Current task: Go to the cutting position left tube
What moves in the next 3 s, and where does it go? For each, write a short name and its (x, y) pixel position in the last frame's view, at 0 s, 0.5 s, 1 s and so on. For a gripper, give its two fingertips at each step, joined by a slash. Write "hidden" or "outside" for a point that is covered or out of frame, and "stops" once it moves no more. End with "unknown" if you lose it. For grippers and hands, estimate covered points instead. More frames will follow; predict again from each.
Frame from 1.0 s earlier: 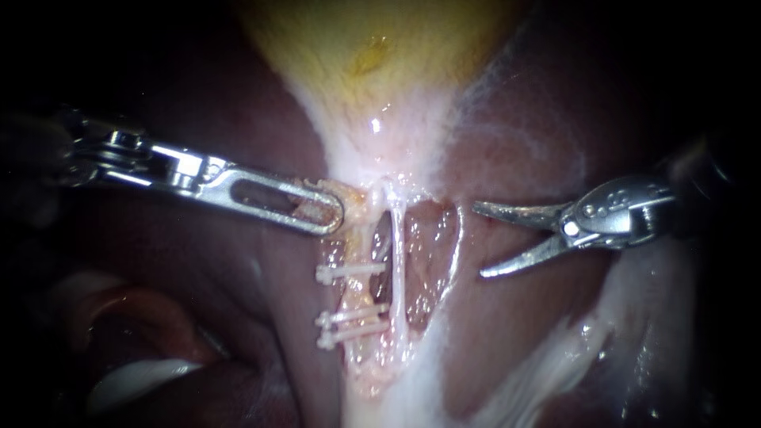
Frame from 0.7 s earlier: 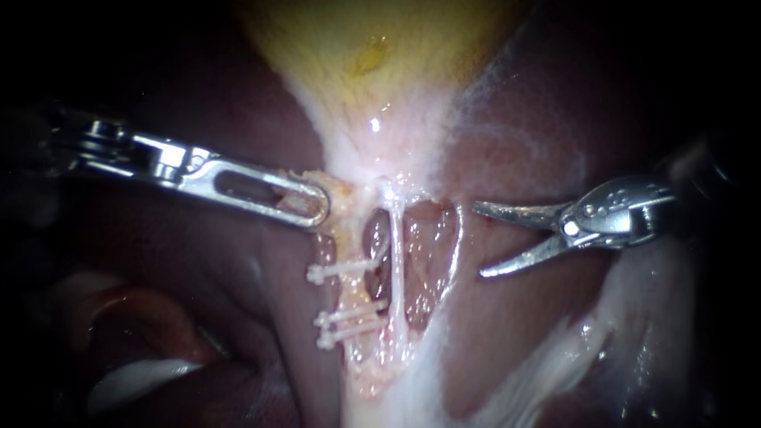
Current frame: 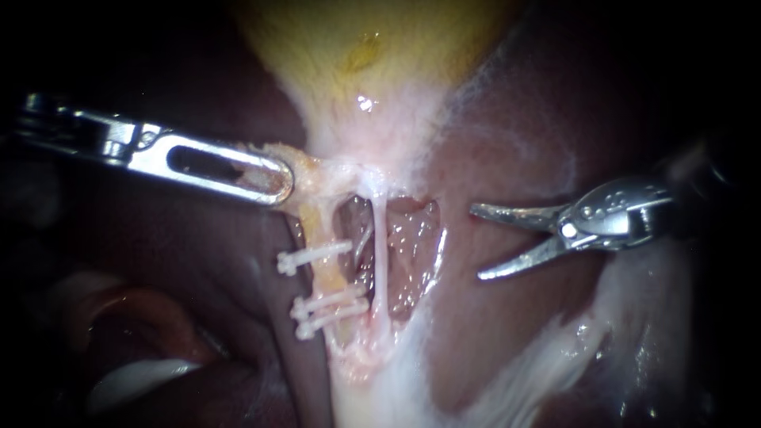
right gripper: (470, 209)/(479, 276) (416, 228)/(423, 294) (361, 247)/(366, 312) (341, 263)/(335, 325) (340, 268)/(315, 319) (294, 296)/(284, 310) (265, 305)/(260, 308)

